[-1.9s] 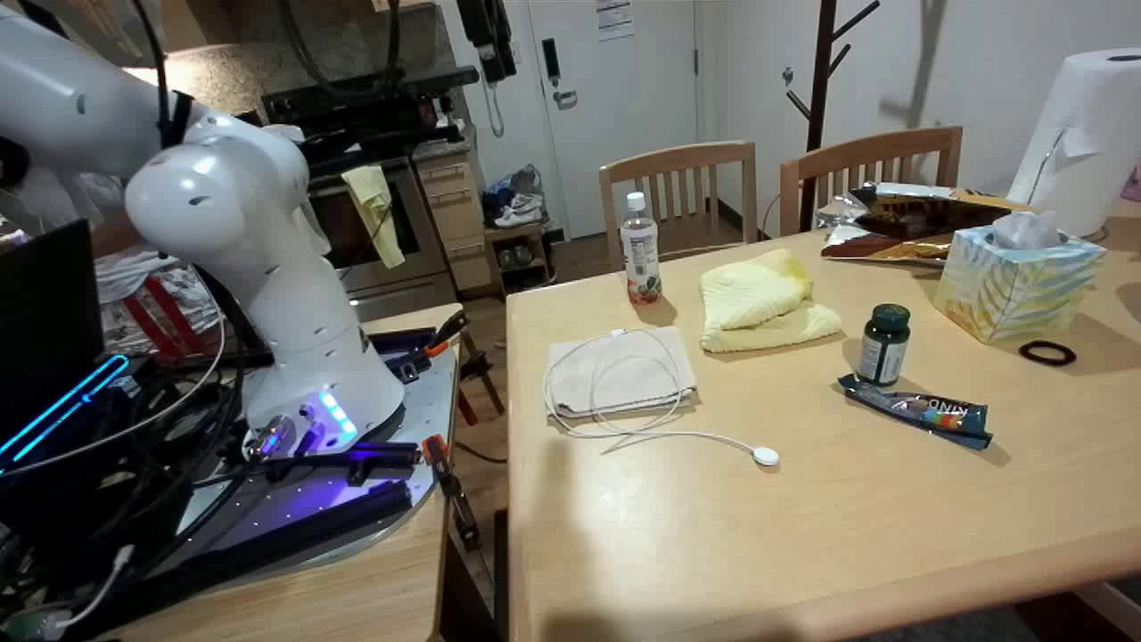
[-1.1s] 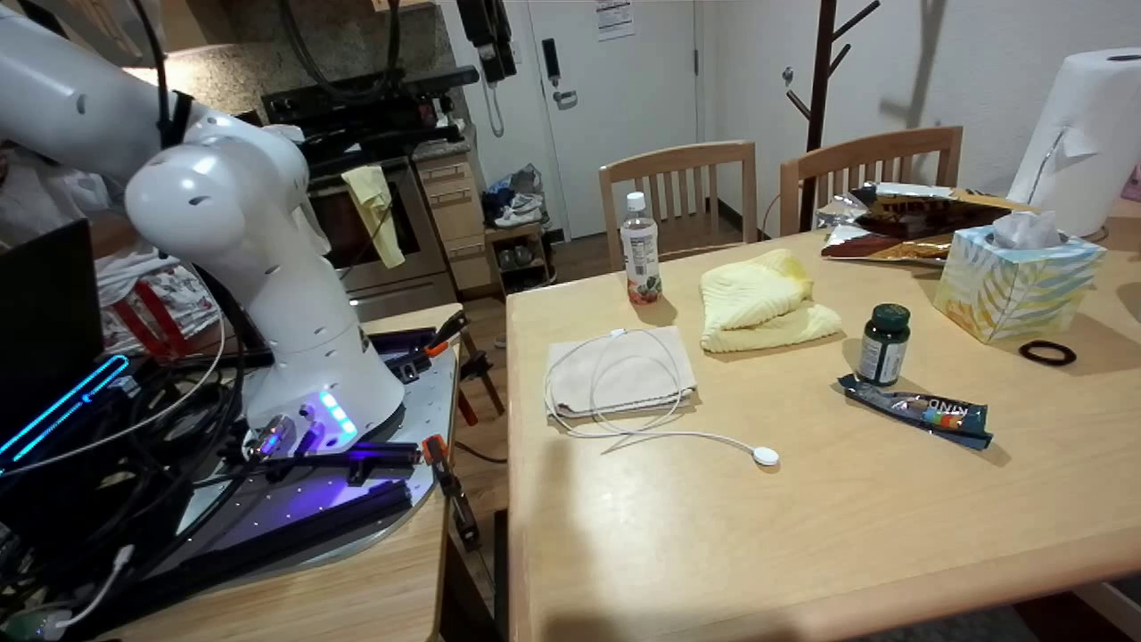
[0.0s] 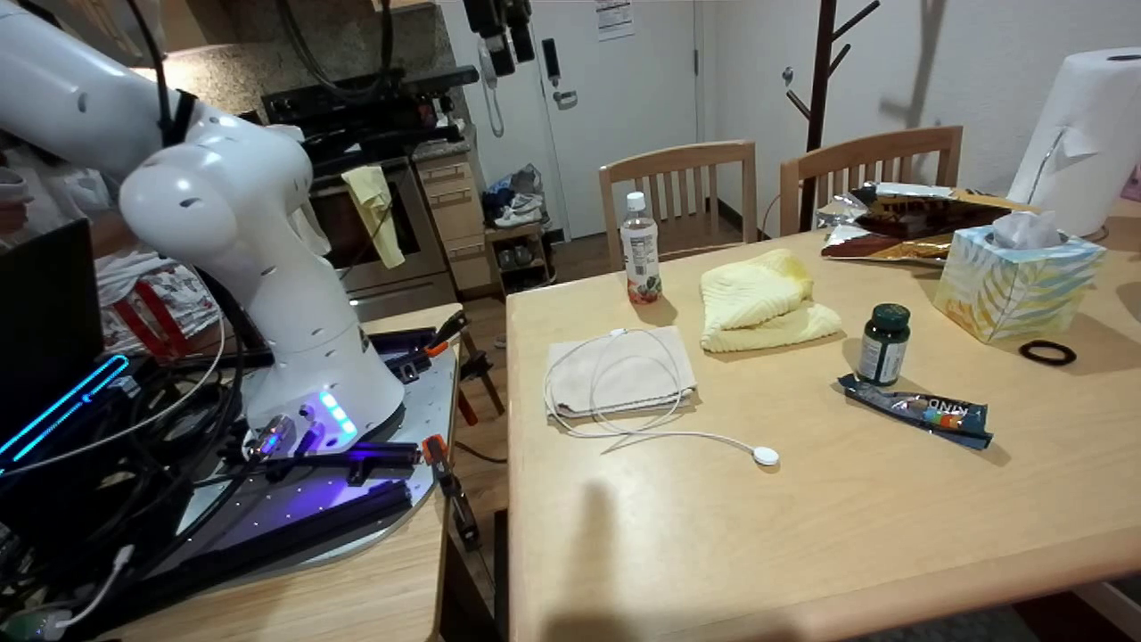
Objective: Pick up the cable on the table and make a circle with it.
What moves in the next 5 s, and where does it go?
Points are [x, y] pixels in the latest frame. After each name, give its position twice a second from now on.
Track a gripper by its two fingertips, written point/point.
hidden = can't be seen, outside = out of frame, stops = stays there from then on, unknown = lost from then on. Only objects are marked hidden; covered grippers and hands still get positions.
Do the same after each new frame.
gripper: [507, 74]/[527, 63] [541, 119]/[560, 105] [588, 173]/[589, 156] [615, 208]/[606, 185] [636, 209]/[619, 193] [665, 262]/[641, 235] [648, 306]/[636, 267] [635, 327]/[624, 288] [618, 348]/[609, 309] [616, 357]/[610, 320] [631, 351]/[622, 315]

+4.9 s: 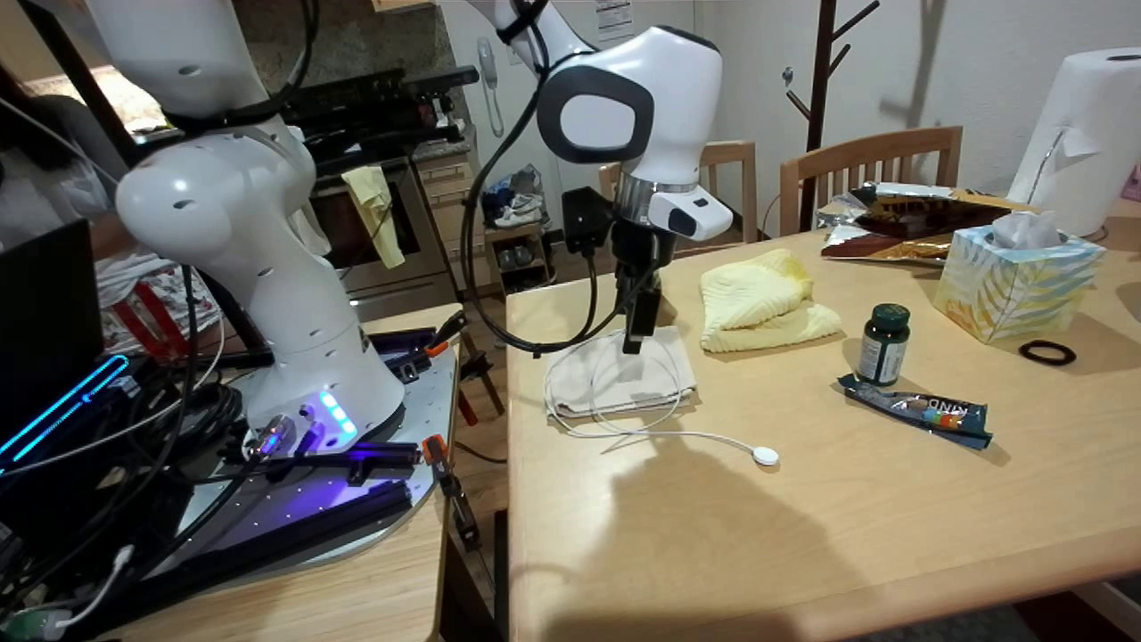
white charging cable: [640, 407] [640, 407] [640, 407] [640, 405] [637, 398] [631, 387] [614, 371] [590, 355] [578, 351] stops
gripper: [629, 352]/[621, 316] [642, 351]/[632, 316] [620, 363]/[615, 328] [613, 359]/[611, 342] [613, 349]/[613, 348] [616, 330]/[616, 328] [591, 301]/[591, 301] [570, 278]/[570, 278] [556, 275]/[556, 274] [554, 293]/[554, 292] [564, 293]/[564, 292]

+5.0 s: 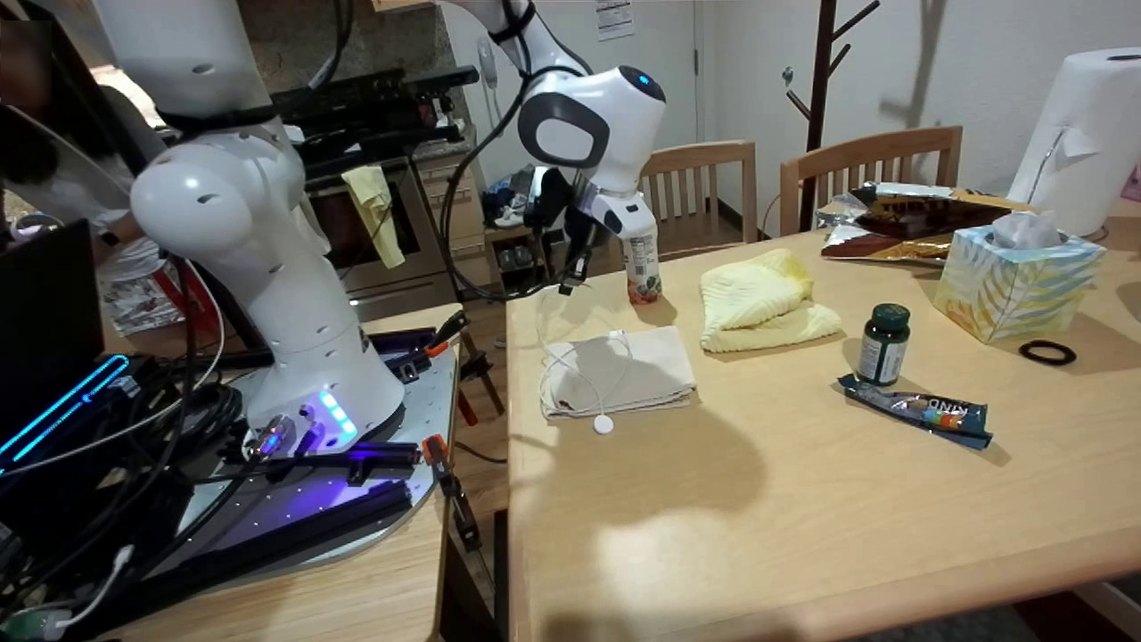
gripper: [564, 293]/[564, 292] [576, 293]/[577, 284] [581, 305]/[587, 279] [580, 319]/[589, 284] [588, 302]/[607, 265] [583, 295]/[616, 262] [577, 283]/[618, 258] [546, 309]/[592, 293] [515, 352]/[562, 348] [522, 341]/[568, 334] [535, 317]/[581, 304]

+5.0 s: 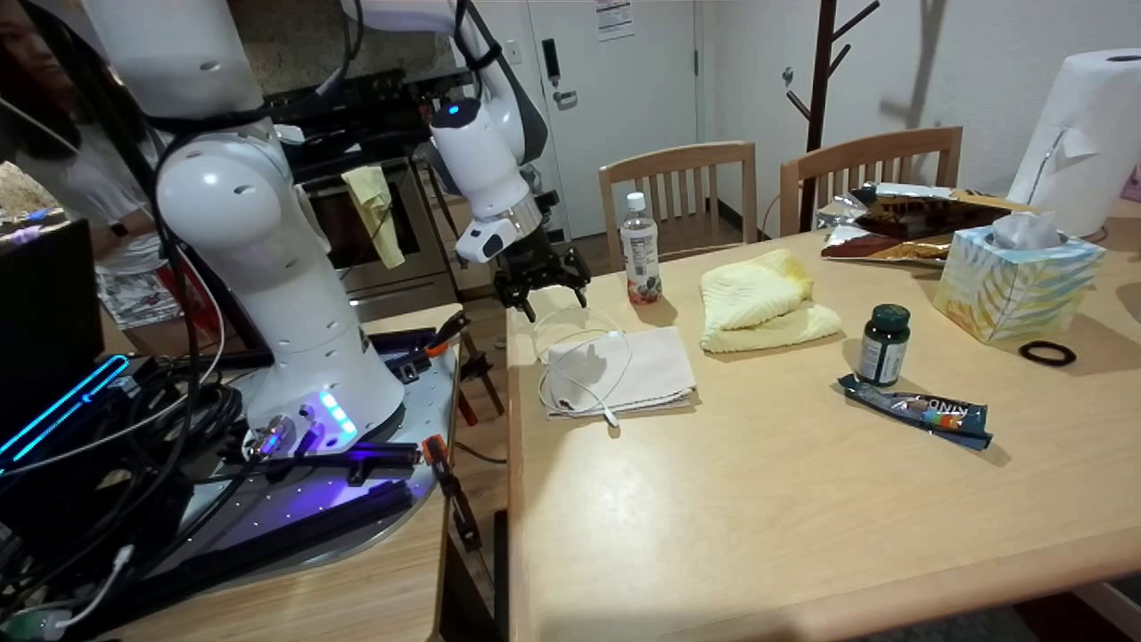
white charging cable: [583, 369] [581, 374] [578, 378] [578, 379] [579, 379] [577, 380] [574, 380] [566, 381] [560, 383] stops
gripper: [535, 317]/[581, 304] [524, 342]/[572, 333] [513, 374]/[554, 370] [524, 375]/[540, 373] [528, 369]/[530, 369] [532, 357]/[533, 356] [528, 359]/[529, 358] [514, 369]/[515, 369] [495, 386]/[495, 385] [493, 400]/[495, 391] [499, 397]/[503, 373]

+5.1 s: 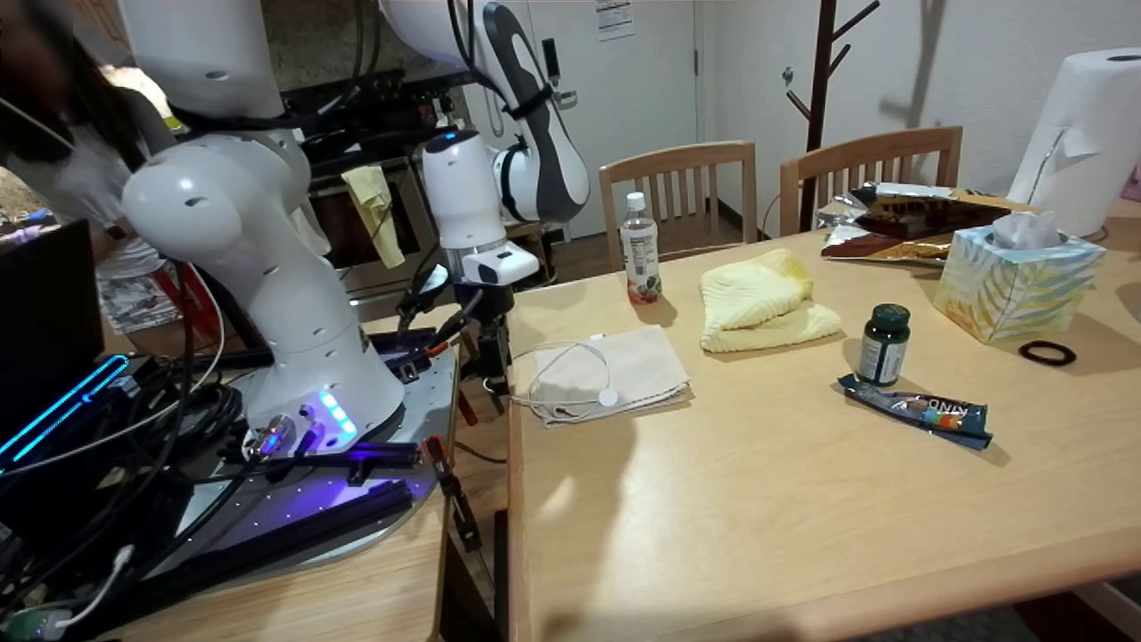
gripper: [504, 393]/[507, 366] [516, 386]/[515, 358] [522, 387]/[518, 360] [547, 379]/[536, 354] [578, 366]/[562, 342] [585, 368]/[569, 343] [560, 404]/[550, 374] stops

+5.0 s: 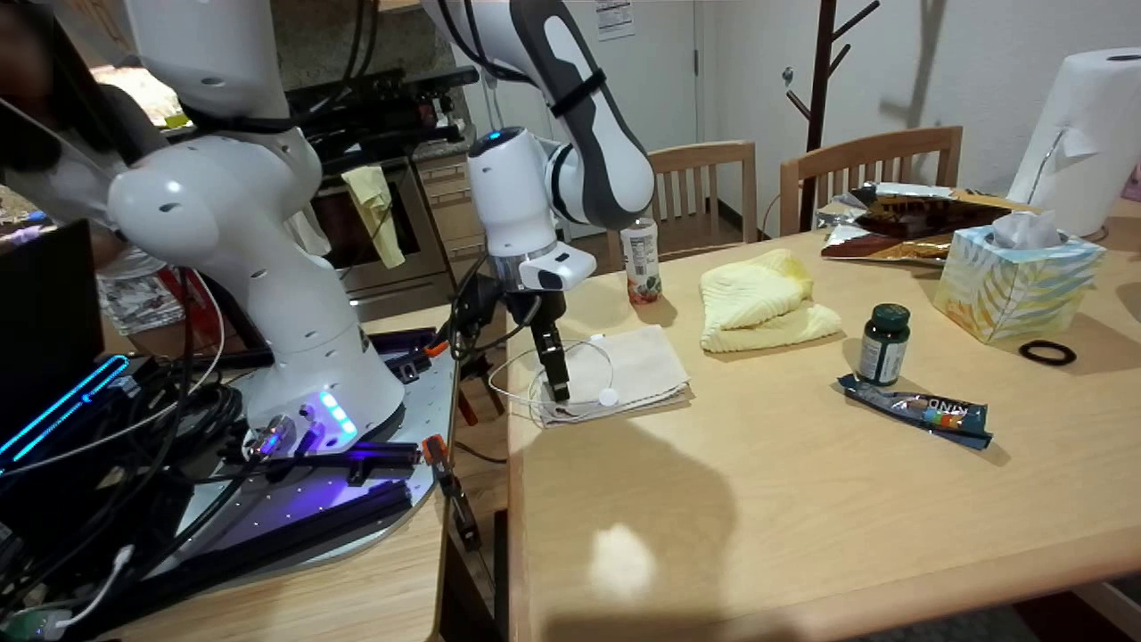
gripper: [563, 397]/[556, 374] [565, 398]/[555, 367] [573, 395]/[565, 372] [574, 400]/[568, 381] [581, 398]/[575, 378] [580, 391]/[579, 388] [571, 409]/[569, 396] [570, 414]/[566, 393] [568, 405]/[568, 403] [565, 411]/[565, 410] [554, 402]/[554, 401]

